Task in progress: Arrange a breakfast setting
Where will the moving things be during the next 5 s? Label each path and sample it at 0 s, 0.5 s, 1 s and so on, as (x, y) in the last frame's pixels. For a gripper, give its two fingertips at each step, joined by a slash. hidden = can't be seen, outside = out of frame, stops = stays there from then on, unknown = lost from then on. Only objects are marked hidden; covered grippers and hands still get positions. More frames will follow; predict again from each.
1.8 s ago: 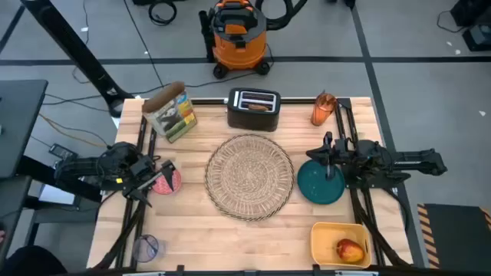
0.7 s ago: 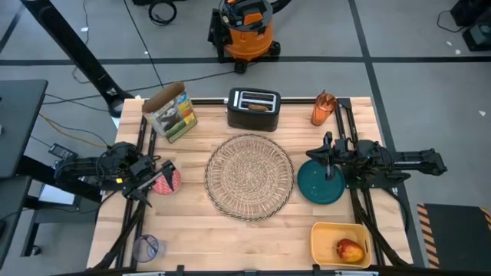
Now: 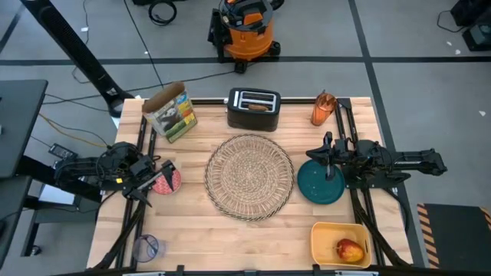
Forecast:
robot's left gripper: (173, 191)/(151, 207) (173, 191)/(151, 207) (173, 191)/(151, 207) (173, 191)/(151, 207) (173, 191)/(151, 207) (172, 191)/(150, 206) (172, 189)/(152, 206) (171, 191)/(150, 207) (184, 174)/(169, 194) (191, 156)/(184, 177) (186, 157)/(174, 175)
robot's right gripper: (305, 153)/(305, 152) (305, 153)/(305, 152) (305, 153)/(305, 152) (305, 153)/(305, 152) (306, 149)/(306, 148) (307, 144)/(307, 143) (288, 168)/(288, 168) (274, 206)/(274, 204) (269, 215)/(269, 215) (268, 215)/(268, 214) (266, 211)/(266, 210)

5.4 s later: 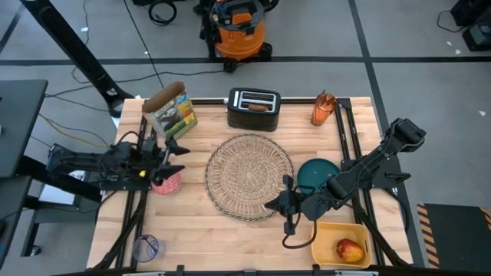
pink patterned bowl: (166, 180) (167, 180) (167, 181) (168, 181) hidden hidden hidden (229, 170) (239, 171) (249, 171) (252, 169)
robot's left gripper: (191, 152)/(186, 166) (200, 169)/(200, 170) (186, 192)/(187, 193) (174, 186)/(178, 193) (173, 185)/(178, 191) (175, 189)/(176, 190) (188, 191)/(188, 192) (228, 186)/(228, 187) (244, 185)/(244, 186) (246, 184)/(245, 186) (250, 174)/(249, 182)
robot's right gripper: (264, 206)/(264, 205) (263, 203)/(263, 202) (267, 196)/(267, 193) (264, 194)/(265, 185) (265, 198)/(265, 189) (265, 201)/(265, 192) (271, 204)/(270, 194) (281, 192)/(281, 183) (283, 198)/(283, 190) stops

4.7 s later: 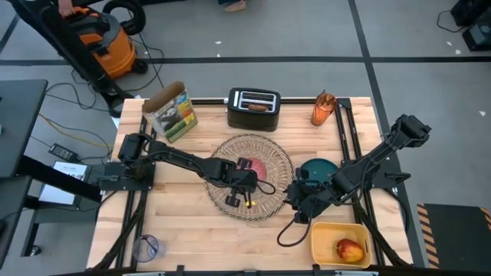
robot's left gripper: (248, 183)/(247, 186) (249, 173)/(247, 183) (236, 182)/(235, 193) (234, 176)/(234, 186) (235, 174)/(236, 184) (235, 174)/(236, 184) (235, 174)/(236, 184) (235, 174)/(236, 184) (236, 174)/(237, 184) (230, 178)/(230, 188) (220, 173)/(219, 183)
robot's right gripper: (283, 201)/(283, 193) (281, 199)/(282, 190) (278, 197)/(279, 189) (274, 196)/(274, 187) (274, 197)/(275, 188) (281, 201)/(281, 192) (283, 202)/(283, 193) (300, 207)/(302, 198) (307, 200)/(312, 194) (299, 195)/(303, 190) (306, 189)/(307, 189)

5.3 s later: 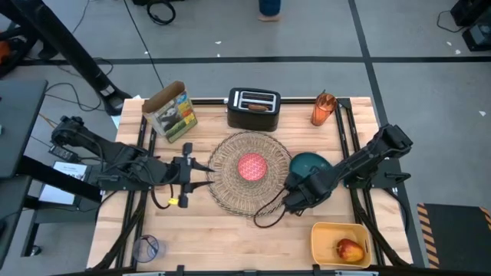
pink patterned bowl: (252, 166) (252, 166) (252, 166) (252, 166) (255, 164) (257, 162) stops
teal plate: (311, 174) (284, 186) (249, 205) (226, 204) (224, 188) stops
robot's left gripper: (214, 171)/(213, 181) (210, 166)/(210, 176) (210, 160)/(210, 170) (209, 157)/(209, 168) (208, 158)/(207, 168) (207, 159)/(206, 169) (204, 160)/(204, 170) (204, 160)/(204, 170) (204, 160)/(204, 169) (205, 167)/(204, 177) (205, 172)/(203, 182)
robot's right gripper: (301, 191)/(301, 191) (286, 211)/(286, 211) (275, 232)/(275, 232) (240, 218)/(240, 218) (239, 203)/(239, 202) (249, 207)/(246, 201) (257, 180)/(257, 173) (259, 174)/(259, 174) (259, 174)/(259, 172) (258, 178)/(258, 169) (251, 171)/(250, 157)

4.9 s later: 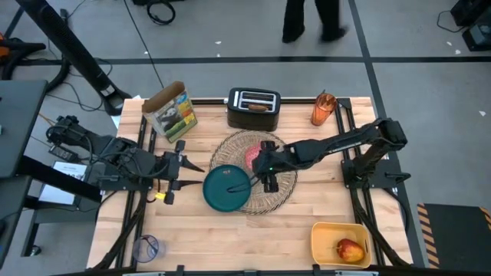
slice of toast: (258, 108) (258, 108) hidden hidden (258, 108) (258, 108) hidden (258, 108) (259, 107) (261, 97) (249, 131)
robot's left gripper: (205, 172)/(203, 182) (212, 171)/(210, 181) (215, 164)/(215, 173) (213, 163)/(214, 171) (208, 158)/(209, 166) (205, 164)/(205, 173) (200, 170)/(199, 178) (200, 168)/(199, 177) (199, 166)/(198, 175) (198, 164)/(197, 173) (193, 149)/(194, 158)
robot's right gripper: (256, 175)/(255, 162) (235, 147)/(236, 133) (240, 115)/(244, 103) (243, 103)/(246, 92) (229, 106)/(232, 95) (224, 104)/(227, 92) (237, 109)/(241, 98) (252, 109)/(255, 102) (257, 107)/(257, 106) (260, 94)/(260, 94) (243, 117)/(243, 117)

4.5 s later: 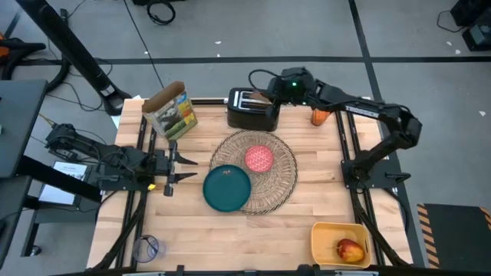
slice of toast: (261, 97) (249, 131) (237, 165) (227, 192) (226, 188) stops
robot's left gripper: (198, 164)/(197, 173) (193, 149)/(194, 158) (192, 159)/(191, 168) (197, 172)/(195, 181) (198, 173)/(195, 182) (198, 173)/(196, 182) (195, 168)/(193, 181) (190, 149)/(189, 163) (178, 138)/(178, 150) (167, 175)/(163, 184) (138, 219)/(141, 227)
robot's right gripper: (260, 94)/(260, 94) (243, 117)/(243, 117) (227, 191)/(227, 190) (228, 196)/(228, 196) (225, 193)/(225, 193) (228, 194)/(227, 193) (230, 204)/(227, 194) (228, 175)/(229, 158) (236, 137)/(242, 123) (241, 132)/(247, 119) (243, 147)/(246, 133)

